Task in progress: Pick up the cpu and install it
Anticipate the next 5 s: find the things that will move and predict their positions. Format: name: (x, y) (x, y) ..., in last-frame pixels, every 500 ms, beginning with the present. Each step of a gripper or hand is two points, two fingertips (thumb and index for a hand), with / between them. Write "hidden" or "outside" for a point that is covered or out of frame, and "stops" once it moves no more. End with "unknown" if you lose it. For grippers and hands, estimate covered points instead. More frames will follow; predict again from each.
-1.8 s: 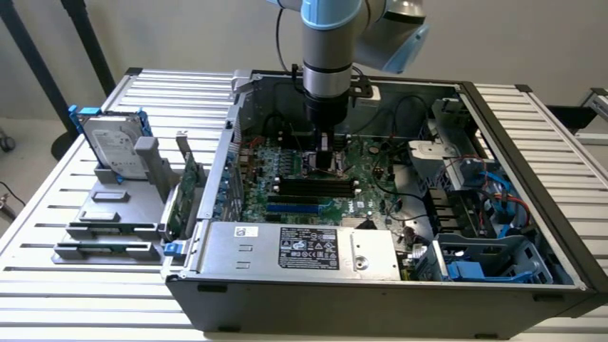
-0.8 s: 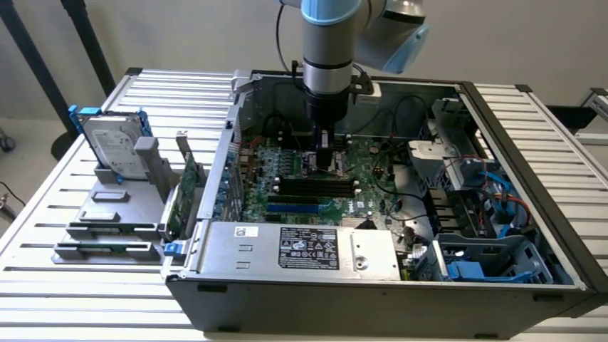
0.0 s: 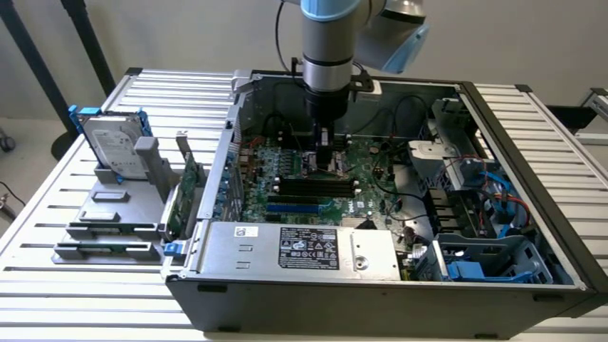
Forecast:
human hand: outside outside outside outside (57, 28)/(60, 42) (153, 36)/(156, 48) (249, 44)/(252, 55) (345, 52)/(348, 62) (441, 60)/(445, 68) outside outside
gripper: (323, 172)/(323, 154) (321, 168)/(321, 157) (316, 164)/(316, 159) (308, 161)/(308, 161) (305, 161)/(305, 161) (305, 161)/(305, 161) (305, 161)/(305, 161) (308, 161)/(308, 161) (313, 161)/(313, 161) (322, 159)/(322, 159) (331, 155)/(331, 154)

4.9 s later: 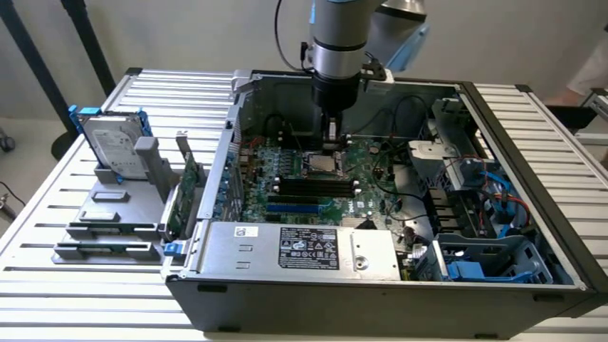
gripper: (329, 156)/(329, 155) (339, 151)/(339, 150) (350, 146)/(350, 146) (362, 144)/(362, 143) (374, 142)/(374, 142) (380, 143)/(380, 143) (379, 147)/(379, 147) (378, 151)/(378, 150) (377, 152)/(377, 151) stops

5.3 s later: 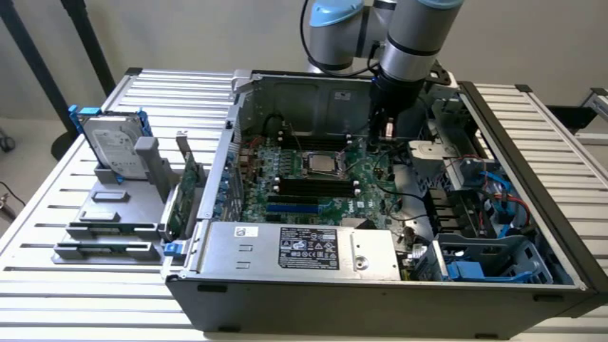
metal CPU socket load plate: (354, 157) (354, 156) (351, 155) (348, 154) (345, 153) (343, 153) (340, 152) (334, 154) (324, 160) stops
gripper: (372, 151)/(372, 151) (370, 152)/(370, 151) (367, 152)/(367, 152) (362, 152)/(362, 152) (358, 153)/(358, 152) (354, 153)/(354, 153) (351, 153)/(351, 153) (347, 154)/(347, 154) (342, 154)/(342, 154) (335, 154)/(335, 154) (325, 155)/(325, 155)

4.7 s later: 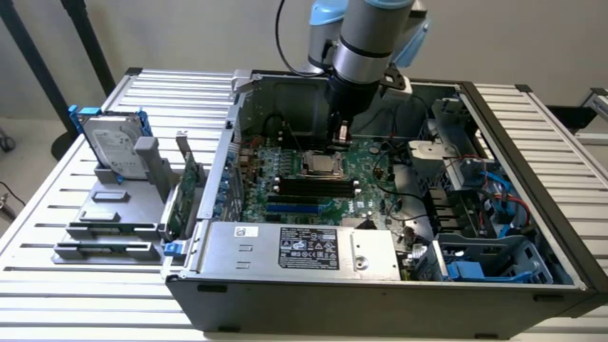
gripper: (331, 154)/(331, 154) (322, 155)/(322, 155) (314, 155)/(314, 155) (309, 155)/(309, 155) (308, 157)/(308, 156) (306, 159)/(306, 159) (305, 161)/(305, 161) (304, 163)/(304, 162) (303, 164)/(303, 164) (303, 161)/(303, 161) (301, 159)/(301, 159)

